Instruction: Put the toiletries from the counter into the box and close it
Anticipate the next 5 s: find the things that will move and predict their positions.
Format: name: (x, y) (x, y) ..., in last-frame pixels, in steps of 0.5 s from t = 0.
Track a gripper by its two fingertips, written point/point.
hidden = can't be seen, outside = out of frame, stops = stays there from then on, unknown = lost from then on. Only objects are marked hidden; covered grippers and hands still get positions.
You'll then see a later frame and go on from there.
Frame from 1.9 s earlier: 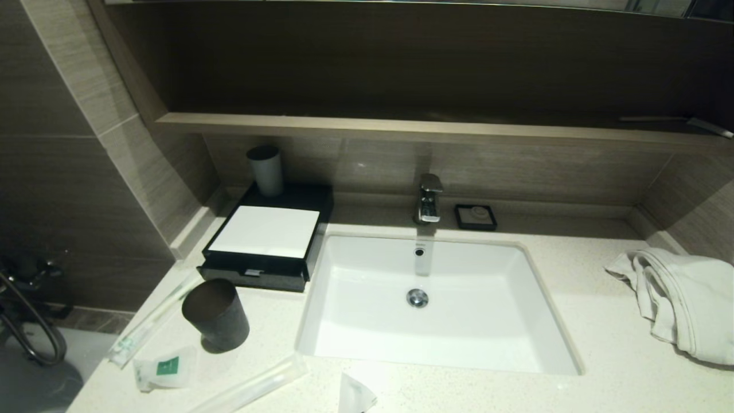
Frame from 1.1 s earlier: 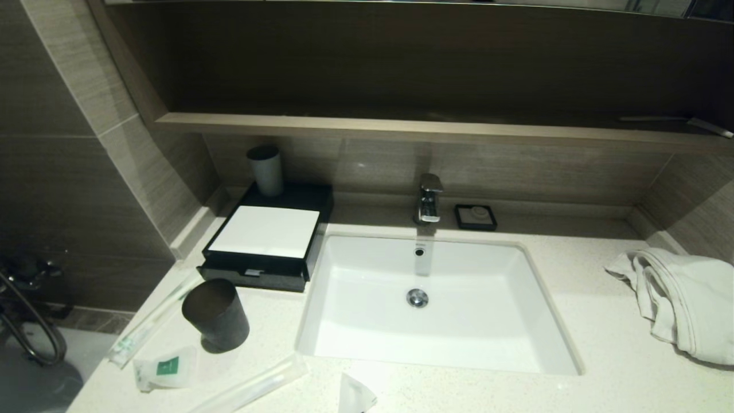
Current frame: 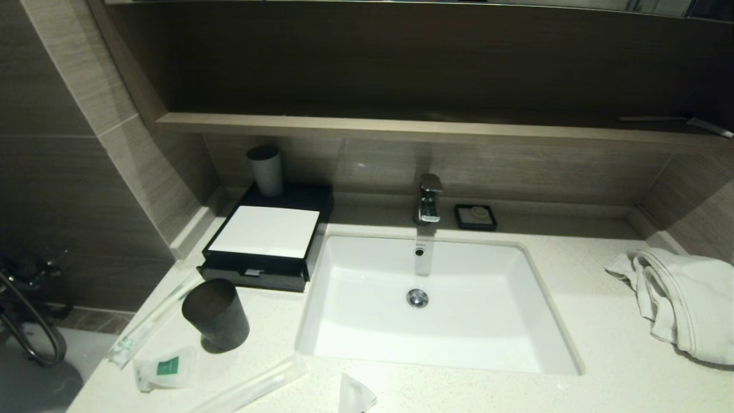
robot's left gripper: outside outside outside outside outside (68, 277)/(71, 277) (113, 333)/(115, 333) (137, 352)/(139, 352) (148, 371)/(150, 371) (167, 377)/(169, 377) (181, 373)/(183, 373)

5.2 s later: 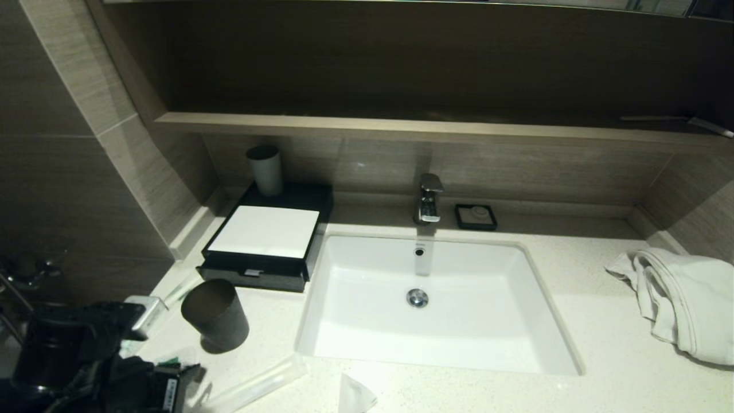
robot's left gripper: (177, 368)/(195, 371) (171, 359)/(217, 365) (181, 345)/(235, 350) (184, 343)/(241, 348) (189, 337)/(246, 339) (191, 340)/(248, 343) (195, 333)/(251, 335) (197, 333)/(252, 335) (198, 329)/(254, 331) stops

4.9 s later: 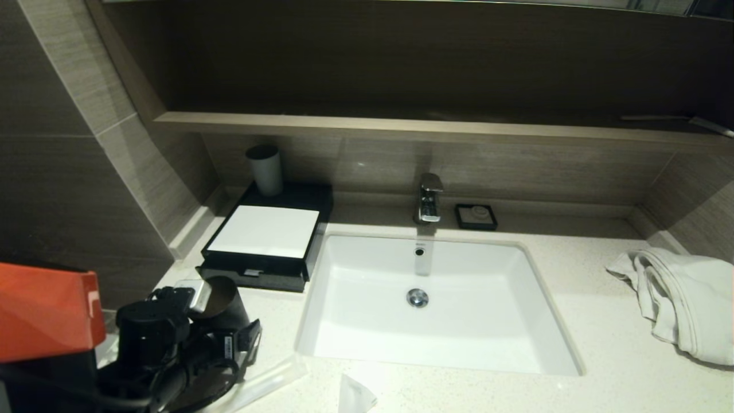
black cup: (218, 313) (218, 313) (218, 312) (217, 311) (216, 309) (209, 302) (203, 294) (200, 251) (205, 226) (222, 219) (241, 212)
robot's left gripper: (203, 325)/(257, 327) (203, 326)/(258, 328) (203, 325)/(258, 327) (214, 325)/(247, 327) (214, 325)/(246, 326) (207, 317)/(241, 318) (199, 311)/(234, 311) (191, 278)/(228, 278) (194, 251)/(232, 251) (211, 244)/(246, 245) (232, 233)/(264, 233)

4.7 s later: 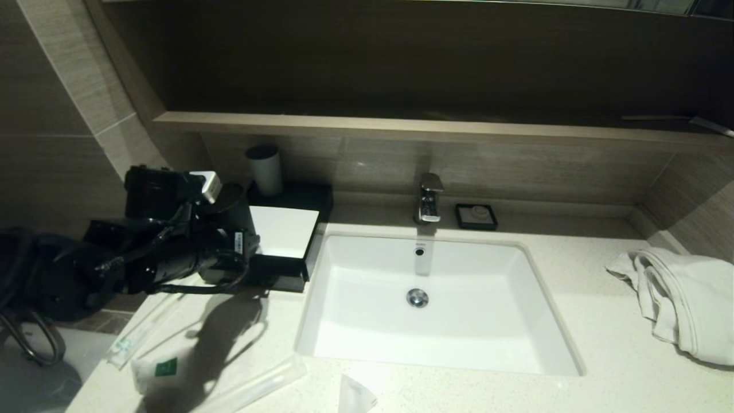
black cup: (231, 217) (251, 207) (261, 201) (267, 198) (271, 196) (276, 194) (280, 191) (284, 190) (286, 189) stops
robot's left gripper: (220, 240)/(254, 241) (241, 227)/(272, 227) (254, 217)/(283, 218) (259, 216)/(287, 217) (263, 212)/(291, 212) (267, 209)/(294, 209) (273, 206)/(300, 207) (276, 206)/(303, 206) (280, 204)/(306, 204) stops

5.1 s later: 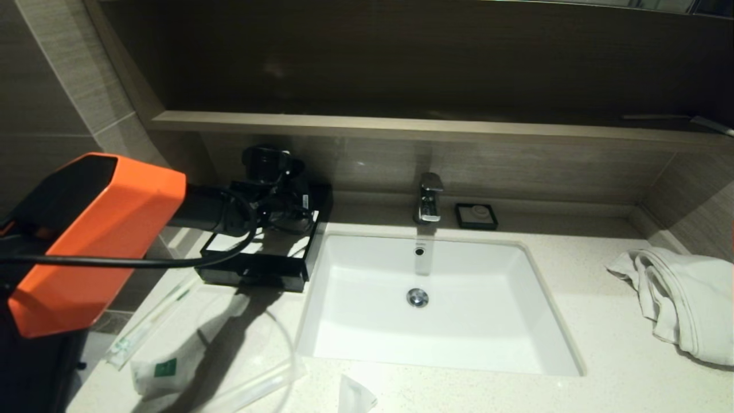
robot's left gripper: (285, 202)/(310, 203) (285, 202)/(310, 203) (284, 198)/(309, 199) (284, 199)/(309, 200) (280, 197)/(310, 197) (275, 197)/(314, 197) (263, 200)/(307, 201) (263, 202)/(292, 203) (277, 205)/(278, 205) (281, 208)/(282, 208) (285, 206)/(286, 206)

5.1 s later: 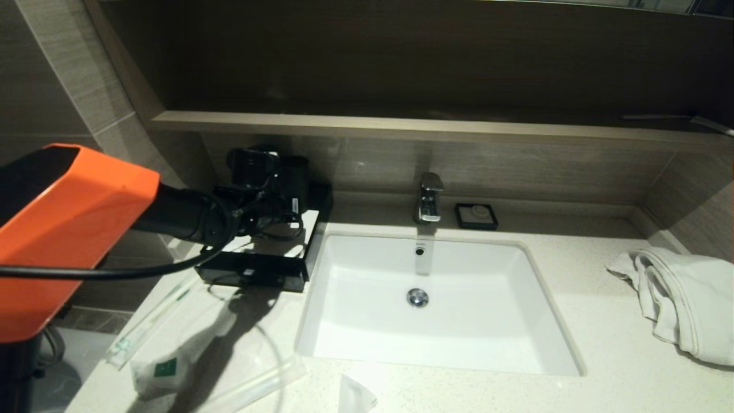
black cup: (291, 186) (293, 183) (296, 179) (298, 177) (299, 176) (300, 175) stops
robot's left gripper: (285, 206)/(287, 206) (289, 206)/(290, 206) (291, 201)/(292, 201) (292, 198)/(293, 198) (293, 198)/(294, 198) stops

